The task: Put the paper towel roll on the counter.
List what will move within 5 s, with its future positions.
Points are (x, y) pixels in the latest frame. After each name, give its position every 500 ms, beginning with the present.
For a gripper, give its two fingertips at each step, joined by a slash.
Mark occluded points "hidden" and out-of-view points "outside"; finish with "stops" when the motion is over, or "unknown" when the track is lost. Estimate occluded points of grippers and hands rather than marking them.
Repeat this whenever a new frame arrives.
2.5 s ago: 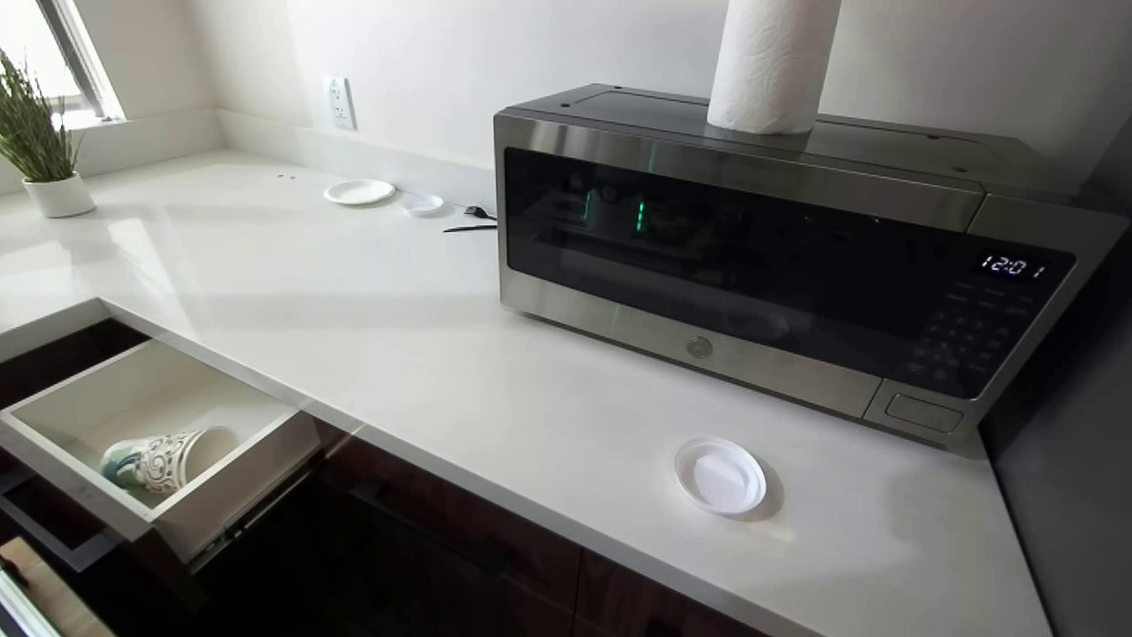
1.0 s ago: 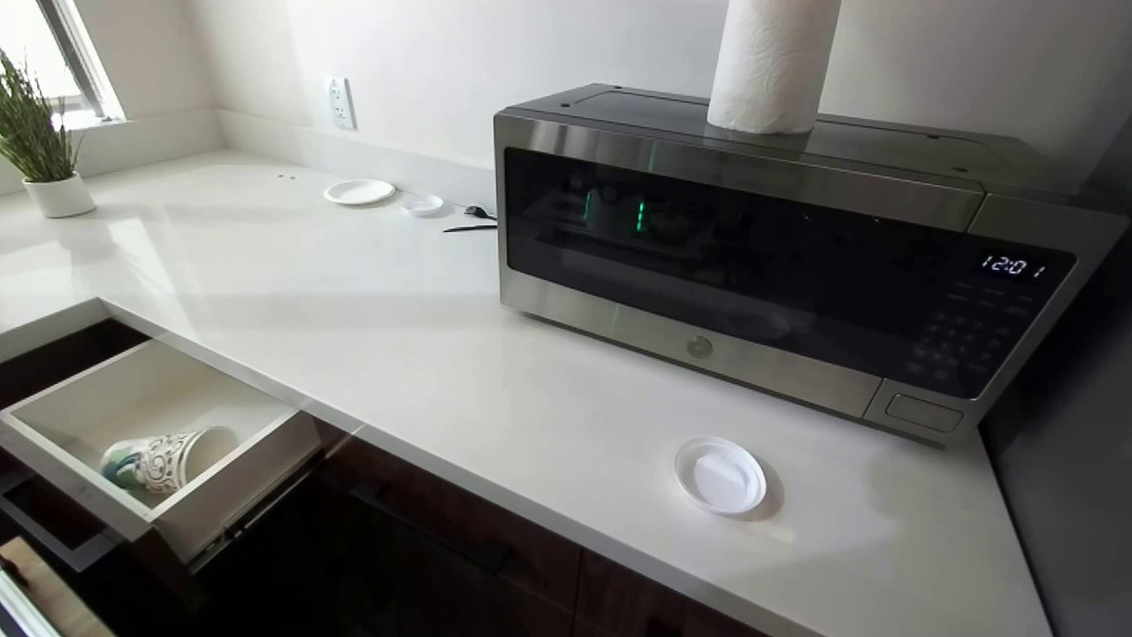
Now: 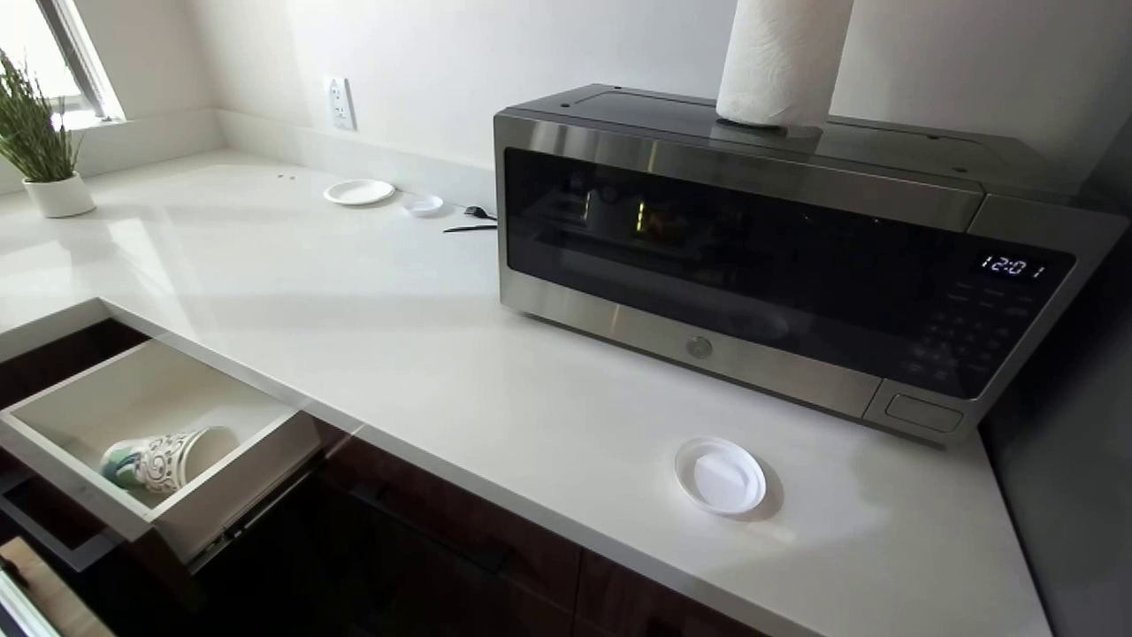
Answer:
white paper towel roll: (785, 53) (802, 11) (795, 26) (666, 113) (627, 166) (591, 218) (585, 253) (574, 272) (607, 315) (568, 343) (545, 353)
gripper: outside outside outside outside outside outside (605, 92)/(615, 93) (602, 116)/(612, 116) (590, 179)/(602, 176) (535, 192)/(591, 185) (505, 140)/(614, 129)

